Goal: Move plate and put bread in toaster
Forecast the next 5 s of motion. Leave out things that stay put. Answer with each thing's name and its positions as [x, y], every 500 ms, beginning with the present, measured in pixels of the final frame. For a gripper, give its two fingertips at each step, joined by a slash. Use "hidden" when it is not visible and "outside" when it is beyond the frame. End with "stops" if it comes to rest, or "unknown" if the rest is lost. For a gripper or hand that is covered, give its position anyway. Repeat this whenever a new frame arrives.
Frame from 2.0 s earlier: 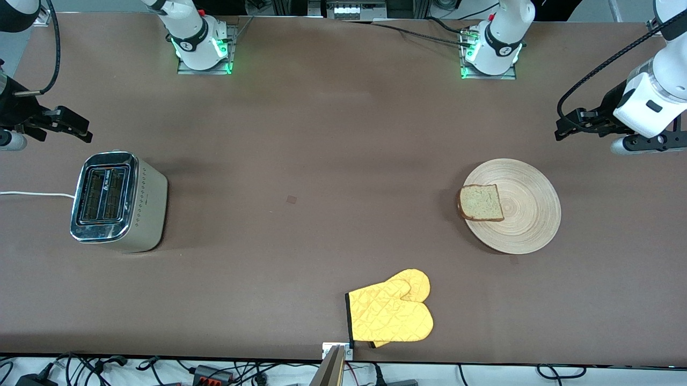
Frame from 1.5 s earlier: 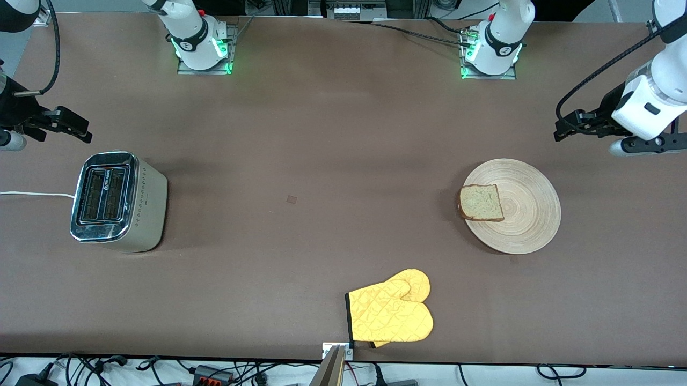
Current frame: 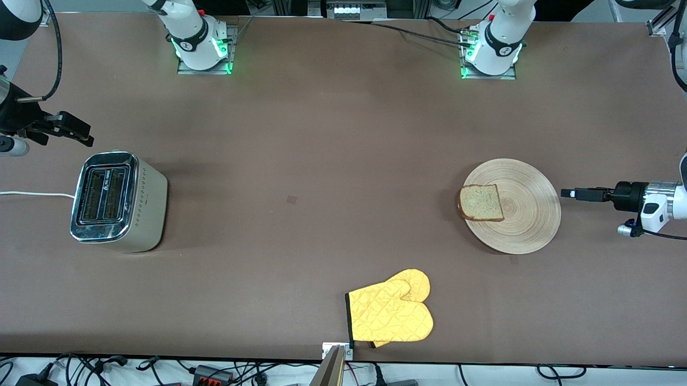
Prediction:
round wooden plate: [511, 206] [511, 206] [511, 206] [511, 206] [511, 206] [507, 208] [476, 216] [416, 208] [359, 201] [335, 200] [321, 199]
slice of bread: [481, 203] [481, 203] [481, 203] [481, 203] [481, 203] [475, 207] [444, 217] [384, 207] [326, 199] [303, 198] [290, 197]
robot's left gripper: [562, 193]/[574, 192] [557, 195]/[567, 196] [555, 199]/[565, 201] [550, 198]/[557, 199] [549, 198]/[552, 198] [548, 198]/[549, 198] [517, 204]/[518, 204] [464, 200]/[464, 200] [401, 194]/[402, 194] [373, 193]/[374, 193] [363, 192]/[364, 192]
robot's right gripper: [49, 142]/[90, 143] [48, 142]/[90, 143] [54, 142]/[95, 143] [74, 146]/[115, 145] [89, 148]/[129, 145] [90, 150]/[130, 146] [89, 150]/[130, 147] [89, 151]/[129, 148] [100, 154]/[139, 150] [126, 162]/[163, 156] [165, 174]/[199, 166]

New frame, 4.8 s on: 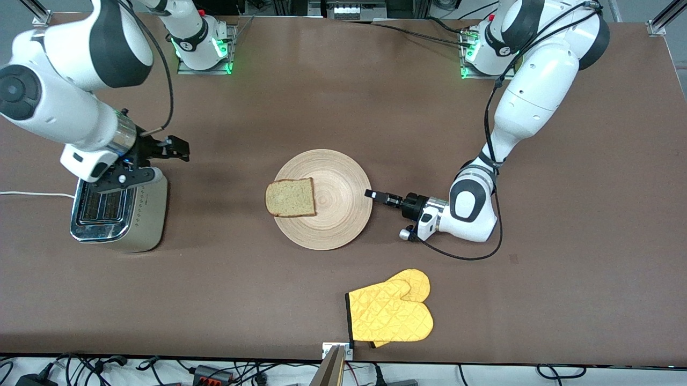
slice of bread: [291, 197] [289, 196] [288, 194] [287, 193] [287, 193] [287, 193] [287, 193] [285, 194] [244, 187] [171, 174] [124, 174]
robot's left gripper: [365, 192]/[366, 193] [358, 190]/[359, 190] [361, 194]/[364, 195] [409, 204]/[411, 205] [460, 195]/[464, 197] [525, 187]/[536, 190] [542, 170]/[572, 178] [528, 162]/[566, 173] [544, 168]/[587, 175] [555, 154]/[596, 154] [545, 150]/[586, 149]
robot's right gripper: [150, 166]/[185, 158] [183, 183]/[213, 175] [211, 192]/[237, 185] [234, 198]/[259, 193] [248, 194]/[271, 193] [254, 192]/[273, 191] [259, 192]/[268, 192] [263, 193]/[264, 193] [228, 184]/[229, 185] [137, 161]/[139, 161] [78, 162]/[81, 162]

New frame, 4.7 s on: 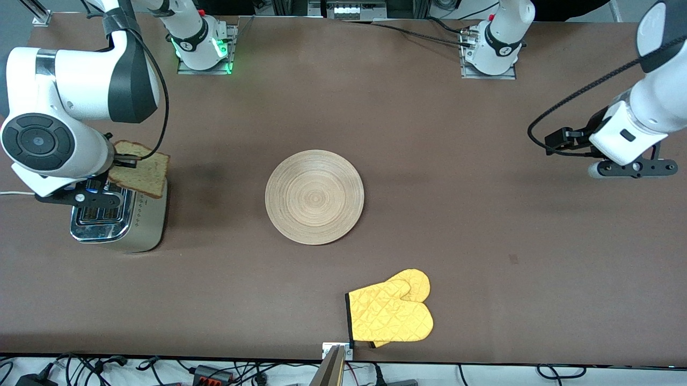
slice of bread: [140, 169] [114, 177] hidden [105, 188] hidden hidden [108, 191] stops
robot's right gripper: [106, 159]/[109, 159] [74, 165]/[76, 165] [63, 179]/[66, 179] [61, 177]/[63, 177] [67, 177]/[69, 177] [73, 182]/[75, 182] [74, 186]/[77, 186] [73, 186]/[75, 186] [73, 190]/[75, 190] [79, 190]/[81, 190] [82, 188]/[104, 189]

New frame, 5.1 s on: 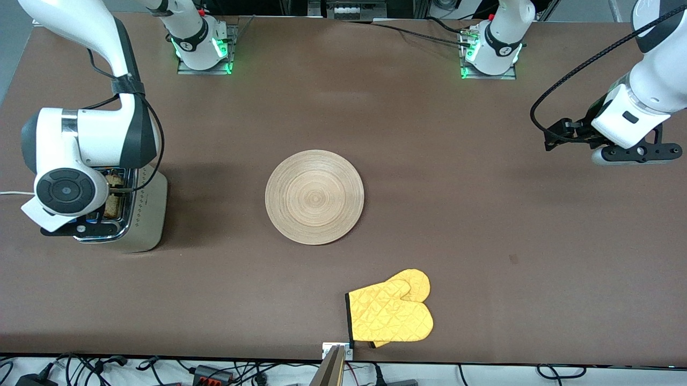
robot's right gripper: [79, 187]/[106, 189] [73, 179]/[118, 184] [69, 175]/[109, 181] [48, 179]/[89, 184] [28, 178]/[70, 182] [41, 159]/[81, 163] [47, 135]/[87, 138] stops

